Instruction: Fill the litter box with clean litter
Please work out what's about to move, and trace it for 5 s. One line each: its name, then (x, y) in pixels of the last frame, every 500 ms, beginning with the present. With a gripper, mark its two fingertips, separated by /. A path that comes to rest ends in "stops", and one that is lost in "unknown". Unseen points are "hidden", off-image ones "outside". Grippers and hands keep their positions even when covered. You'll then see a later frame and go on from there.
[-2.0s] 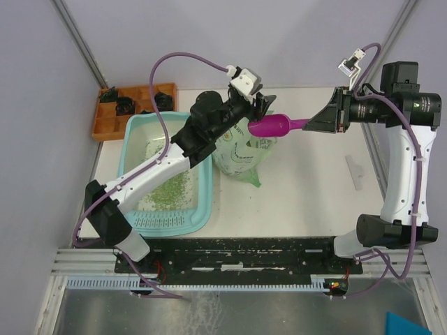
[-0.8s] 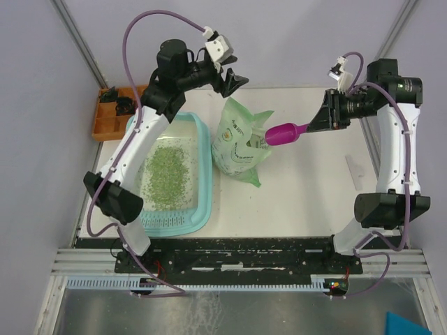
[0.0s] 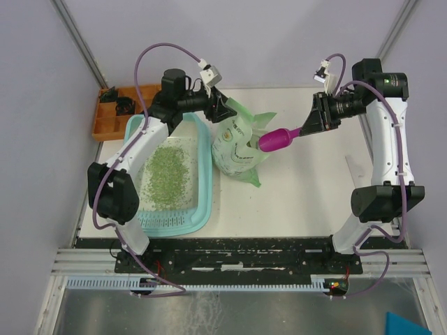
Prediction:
magenta plastic scoop: (281, 138) (281, 138) (283, 139) (272, 146) (259, 144) (253, 142) hidden hidden hidden hidden hidden
robot's left gripper: (231, 102)/(237, 113) (235, 107)/(238, 115) (229, 117)/(229, 117) (222, 115)/(222, 115) (220, 116)/(220, 116) (226, 114)/(226, 114) (229, 113)/(229, 113) (229, 111)/(229, 111) (232, 111)/(232, 111) (236, 111)/(236, 111) (238, 110)/(238, 110)
robot's right gripper: (299, 133)/(302, 132) (300, 133)/(303, 132) (300, 133)/(303, 132) (288, 142)/(291, 140) (267, 136)/(270, 133) (253, 141)/(257, 138) (251, 148)/(254, 145) (248, 150)/(251, 147) (251, 147)/(254, 146) (250, 149)/(253, 148) (248, 150)/(251, 149)

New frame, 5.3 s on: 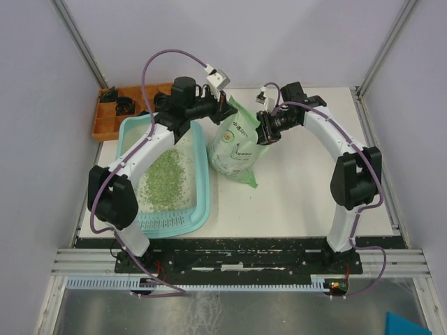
magenta plastic scoop: hidden hidden (248, 141) (251, 141) (259, 141) (265, 140) (270, 137) (274, 134) (275, 135) (277, 134) (278, 131)
robot's left gripper: (238, 110)/(238, 110) (237, 109)/(237, 109) (228, 95)/(232, 98) (220, 92)/(226, 96) (215, 94)/(222, 98) (212, 95)/(218, 99) (211, 95)/(217, 100) (207, 94)/(214, 100) (202, 93)/(210, 98) (201, 96)/(209, 101) (196, 97)/(204, 102)
robot's right gripper: (248, 148)/(251, 148) (250, 144)/(252, 145) (255, 137)/(257, 138) (261, 138)/(263, 139) (272, 139)/(273, 140) (285, 139)/(286, 140) (297, 134)/(297, 135) (299, 133)/(299, 135) (299, 136)/(299, 139) (303, 134)/(303, 136) (304, 132)/(304, 135)

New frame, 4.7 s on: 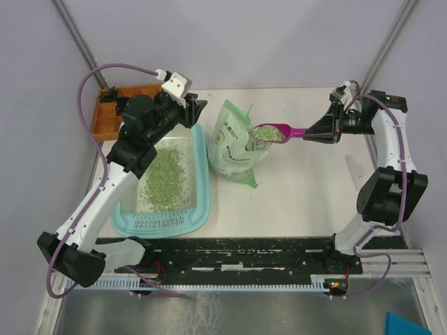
magenta plastic scoop: (277, 133) (278, 131) (275, 131) (258, 134) (235, 135) (212, 137) (187, 148) (174, 157) (174, 148) (175, 129) (176, 118)
robot's left gripper: (198, 95)/(206, 100) (196, 99)/(204, 104) (195, 99)/(203, 104) (187, 102)/(196, 108) (171, 106)/(181, 110) (153, 108)/(164, 111) (140, 114)/(151, 117) (132, 116)/(145, 118) (128, 121)/(141, 122) (128, 125)/(140, 127) (130, 126)/(142, 127)
robot's right gripper: (303, 133)/(303, 136) (304, 132)/(304, 134) (303, 132)/(303, 135) (284, 132)/(284, 135) (263, 124)/(264, 126) (241, 130)/(242, 132) (212, 142)/(213, 143) (193, 149)/(194, 150) (193, 144)/(195, 143) (192, 126)/(194, 124) (193, 116)/(195, 113)

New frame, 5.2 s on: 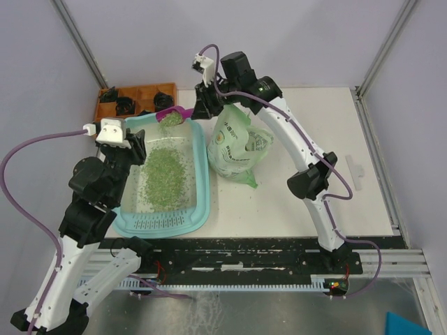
magenta plastic scoop: (176, 115) (166, 127) (168, 114) (186, 100) (274, 46) (311, 95) (291, 109) (283, 116) (286, 124) (287, 130) (283, 132)
robot's left gripper: (131, 128)/(144, 129) (133, 131)/(145, 132) (131, 132)/(143, 133) (138, 128)/(152, 129) (174, 109)/(189, 114) (206, 78)/(219, 85) (243, 78)/(253, 85) (266, 87)/(275, 96) (268, 92)/(278, 102) (203, 65)/(220, 76) (217, 87)/(225, 99)
robot's right gripper: (191, 117)/(193, 114) (180, 132)/(182, 128) (180, 120)/(182, 114) (188, 114)/(191, 108) (279, 60)/(285, 56) (315, 115)/(320, 112) (305, 122)/(308, 118) (303, 116)/(307, 113) (310, 112)/(314, 109) (304, 127)/(307, 125) (301, 126)/(304, 125)

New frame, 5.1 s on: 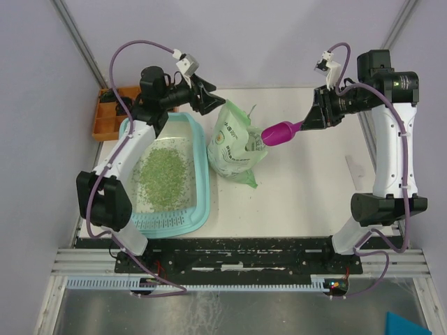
magenta plastic scoop: (282, 132) (282, 133) (278, 135) (271, 137) (272, 137) (271, 137) (268, 140) (259, 145) (253, 144) hidden hidden
robot's left gripper: (217, 89)/(225, 100) (224, 101)/(229, 109) (229, 105)/(232, 111) (231, 111)/(231, 111) (236, 113)/(236, 119) (240, 114)/(240, 117) (232, 114)/(232, 114) (224, 112)/(224, 112) (221, 109)/(221, 109) (219, 107)/(219, 107) (219, 106)/(219, 106)
robot's right gripper: (301, 126)/(304, 125) (300, 126)/(303, 125) (294, 128)/(297, 127) (286, 129)/(289, 127) (287, 129)/(290, 127) (286, 129)/(290, 127) (281, 133)/(284, 131) (271, 139)/(275, 136) (253, 140)/(257, 138) (246, 145)/(250, 142) (241, 144)/(245, 141)

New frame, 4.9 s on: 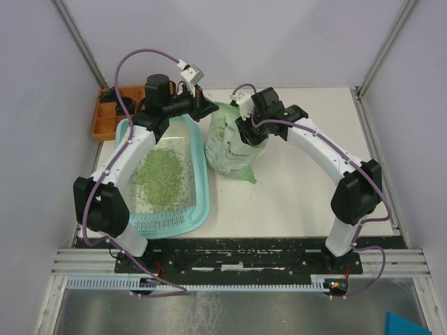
magenta plastic scoop: hidden hidden (258, 150) (256, 148) (254, 143) (253, 141) (252, 140) (252, 137) (250, 133) (246, 127) (249, 124)
robot's left gripper: (219, 107)/(219, 107) (220, 106)/(220, 106) (225, 108)/(225, 108) (225, 108)/(225, 108) (225, 106)/(225, 106) (224, 106)/(224, 106) (225, 105)/(225, 105) (226, 105)/(226, 105) (225, 102)/(227, 104) (217, 92)/(225, 99) (211, 86)/(220, 93)
robot's right gripper: (243, 145)/(246, 142) (247, 147)/(250, 144) (249, 158)/(252, 156) (244, 157)/(247, 155) (246, 145)/(250, 144) (244, 143)/(248, 142) (238, 144)/(241, 143) (239, 139)/(242, 140) (244, 133)/(246, 135) (250, 129)/(252, 131) (259, 131)/(260, 132)

